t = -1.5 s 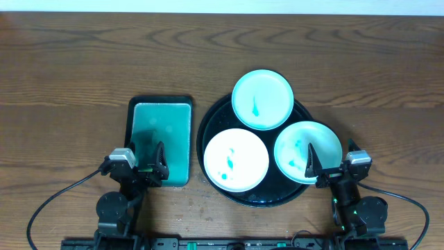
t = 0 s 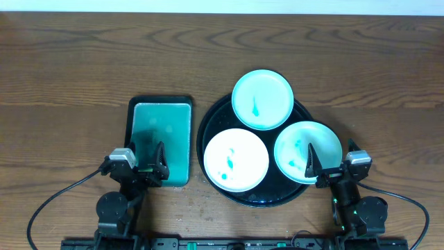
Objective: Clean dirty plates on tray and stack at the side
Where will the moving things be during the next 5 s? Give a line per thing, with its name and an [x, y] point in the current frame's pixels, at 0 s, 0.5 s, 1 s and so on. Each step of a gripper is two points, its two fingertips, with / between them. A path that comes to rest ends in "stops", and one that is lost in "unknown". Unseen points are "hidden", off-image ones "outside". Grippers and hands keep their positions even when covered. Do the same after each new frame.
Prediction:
green and yellow sponge: [148, 161] [148, 161] [148, 161] [148, 161] [148, 161] [148, 161] [148, 161] [148, 161] [149, 162] [150, 161] [162, 147]
robot's left gripper: [135, 143]/[161, 143] [144, 139]/[171, 144] [149, 129]/[177, 127] [154, 142]/[186, 135] [130, 143]/[167, 135] [126, 144]/[163, 135] [126, 145]/[156, 137] [140, 148]/[153, 145] [134, 149]/[154, 144] [146, 159]/[148, 159] [157, 137]/[159, 137]
robot's right gripper: [311, 144]/[347, 140] [305, 146]/[339, 136] [292, 129]/[322, 120] [260, 145]/[287, 141] [256, 151]/[270, 148] [264, 154]/[264, 154] stops

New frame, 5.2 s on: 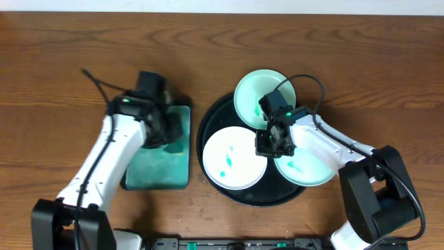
white plate: [234, 158] [234, 156] [234, 155] [235, 154] [237, 152] [236, 151] [236, 149] [238, 144] stops
mint green plate: [265, 99] [267, 99] [269, 99] [273, 99] [276, 99] [279, 100] [284, 103] [293, 110] stops
mint green plate: [307, 154] [307, 155] [307, 157] [307, 159] [307, 160] [307, 164] [305, 170] [301, 179] stops
green and yellow sponge: [173, 145] [213, 153] [238, 158] [241, 162] [243, 165] [229, 164] [216, 157] [229, 150] [246, 159] [230, 153] [220, 150]
robot's left gripper: [174, 136]/[176, 135] [237, 142]/[241, 142] [225, 156]/[228, 155] [222, 146]/[226, 146] [248, 160]/[251, 160] [225, 166]/[227, 166] [209, 148]/[211, 148] [238, 141]/[241, 141] [255, 156]/[258, 156] [230, 158]/[232, 158] [216, 139]/[218, 139]

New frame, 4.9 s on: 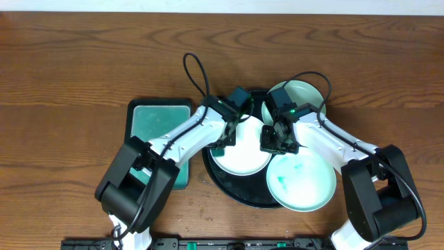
white plate: [241, 144] [241, 144] [241, 144] [241, 144] [241, 144] [230, 135] [177, 98] [162, 105] [158, 95] [157, 87] [159, 85]
green and yellow sponge: [218, 149] [229, 157] [239, 166] [205, 159] [162, 154] stops
robot's left gripper: [212, 140]/[214, 140] [247, 147]/[249, 147] [250, 161]/[252, 161] [192, 129]/[194, 128] [153, 141]/[166, 138] [136, 142]/[162, 135] [124, 149]/[155, 141] [123, 153]/[155, 144] stops
robot's right gripper: [271, 149]/[271, 149] [271, 149]/[271, 149] [272, 149]/[272, 149] [271, 149]/[271, 149] [271, 146]/[271, 146] [270, 125]/[270, 125] [212, 86]/[212, 86] [191, 85]/[191, 85] [186, 80]/[186, 80] [183, 72]/[183, 72] [183, 69]/[183, 69]

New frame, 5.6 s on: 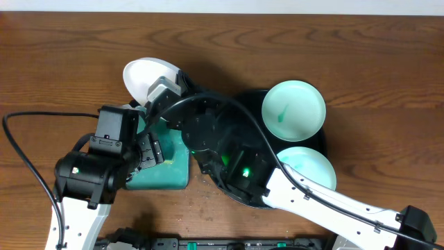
white plate: [156, 89] [190, 99] [288, 95] [369, 111] [379, 128] stops
mint green plate: [293, 110] [293, 110] [293, 110] [293, 110] [294, 107] [294, 101] [294, 96] [297, 92] [299, 88] stops
mint green plate: [301, 179] [301, 179] [301, 179] [301, 179] [298, 176] [293, 170] [287, 164] [275, 155] [262, 146] stops
robot's left gripper: [123, 153]/[155, 144] [123, 153]/[155, 144] [123, 153]/[155, 144] [123, 153]/[155, 144] [123, 153]/[155, 144] [123, 153]/[155, 144] [123, 153]/[155, 144] [123, 153]/[155, 144] [123, 153]/[155, 144] [125, 146]/[156, 137] [147, 144]/[168, 139]
robot's right gripper: [181, 72]/[181, 72] [214, 80]/[214, 80] [323, 78]/[323, 78] [414, 139]/[414, 139] [377, 135]/[390, 153] [327, 156]/[349, 166] [319, 170]/[319, 170] [291, 144]/[291, 144] [284, 134]/[294, 133] [283, 140]/[294, 140] [284, 146]/[296, 146]

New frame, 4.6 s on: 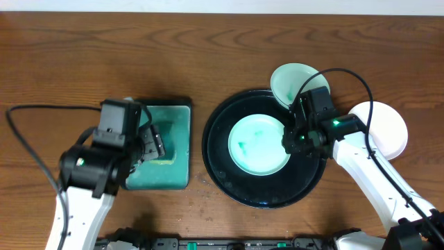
mint green plate: [259, 144] [259, 144] [259, 144] [259, 144] [253, 146] [252, 148] [251, 149] stops
green and yellow sponge: [162, 153] [160, 153] [159, 152] [157, 151] [187, 152] [231, 153] [245, 153] [237, 151] [254, 159] [250, 166] [233, 160]
robot's left gripper: [127, 144]/[157, 136] [149, 145]/[169, 140] [161, 148]/[163, 147] [153, 139]/[155, 139] [178, 134]/[180, 133] [243, 139]/[245, 139] [243, 148]/[245, 147] [230, 144]/[232, 144] [260, 149]/[261, 149] [257, 160]/[259, 160] [227, 150]/[229, 150]
robot's right gripper: [284, 143]/[294, 143] [285, 147]/[298, 147] [292, 145]/[304, 147] [288, 149]/[292, 149] [282, 149]/[282, 149] [281, 149]/[281, 149] stops

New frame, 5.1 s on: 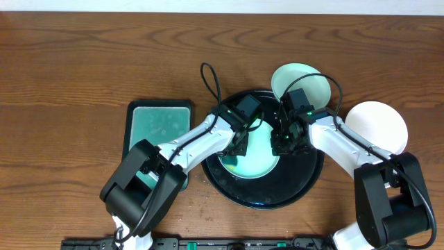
mint green plate: [248, 147] [248, 147] [248, 147] [248, 147] [243, 149] [239, 153] [240, 153] [243, 154] [198, 101] [175, 103] [156, 100]
green and yellow sponge: [230, 158] [248, 149] [254, 152] [246, 148] [221, 151] [198, 144] [164, 147] [160, 160] stops
round black tray: [262, 149] [262, 149] [262, 149] [262, 149] [257, 150] [253, 151] stops
robot's left gripper: [228, 148]/[230, 149] [255, 138]/[257, 139] [261, 146]/[262, 146] [242, 139]/[244, 139] [216, 143]/[218, 143] [197, 133]/[199, 133] [160, 137]/[163, 136] [141, 141]/[162, 134] [122, 147]/[152, 137] stops
robot's right gripper: [278, 150]/[278, 150] [278, 150]/[278, 150] [278, 151]/[278, 151] [278, 150]/[278, 150] [274, 150]/[274, 150] [270, 153]/[270, 153] [270, 152]/[271, 152] [273, 152]/[273, 152] [228, 92]/[228, 92] [183, 96]/[183, 96] [184, 84]/[184, 84]

